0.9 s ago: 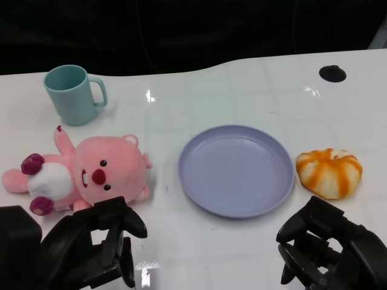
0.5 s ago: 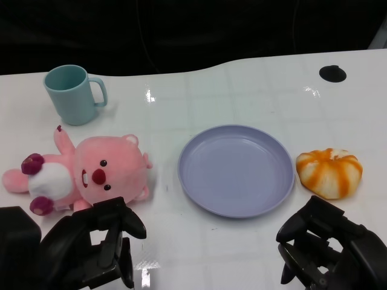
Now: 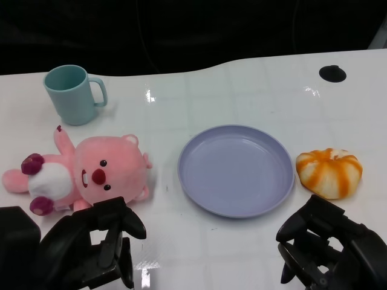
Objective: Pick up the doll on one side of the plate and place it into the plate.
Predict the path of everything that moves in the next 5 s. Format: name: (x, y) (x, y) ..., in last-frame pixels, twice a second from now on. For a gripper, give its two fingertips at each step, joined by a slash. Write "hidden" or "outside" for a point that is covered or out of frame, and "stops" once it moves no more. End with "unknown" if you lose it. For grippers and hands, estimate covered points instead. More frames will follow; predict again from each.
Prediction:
pink plush doll: (85, 174) (85, 174) (85, 174) (85, 174) (85, 174) (85, 174) (85, 174) (84, 171) (83, 166) (84, 169) (89, 148)
left gripper: (145, 237)/(132, 287) (145, 221)/(138, 271) (145, 206)/(144, 254) (131, 174)/(134, 225) (102, 141)/(103, 202) (73, 108)/(73, 180) (72, 134)/(71, 189) (72, 149)/(70, 191) (70, 149)/(69, 187) (71, 151)/(70, 188) (70, 133)/(81, 167)

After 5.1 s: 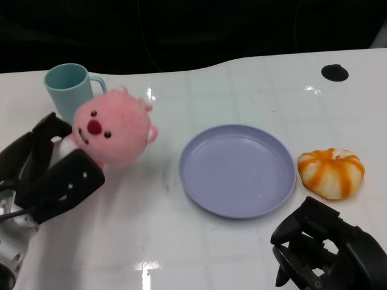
pink plush doll: (91, 143) (138, 128) (188, 136) (228, 145) (228, 154) (229, 164) stops
left gripper: (70, 129)/(83, 162) (119, 110)/(128, 149) (171, 115)/(174, 155) (213, 118)/(212, 162) (219, 113)/(212, 168) (226, 107)/(212, 174) (204, 133)/(188, 198) (176, 168)/(159, 226) (148, 202)/(130, 254) (140, 227)/(130, 283) (141, 235)/(136, 289)
right gripper: (273, 243)/(277, 286) (272, 243)/(276, 286) (267, 245)/(273, 288) (264, 246)/(270, 289) (265, 246)/(271, 289) (265, 246)/(271, 289) (264, 247)/(270, 289) (262, 249)/(269, 289) (261, 250)/(267, 289) (268, 248)/(275, 289) (275, 247)/(281, 289)

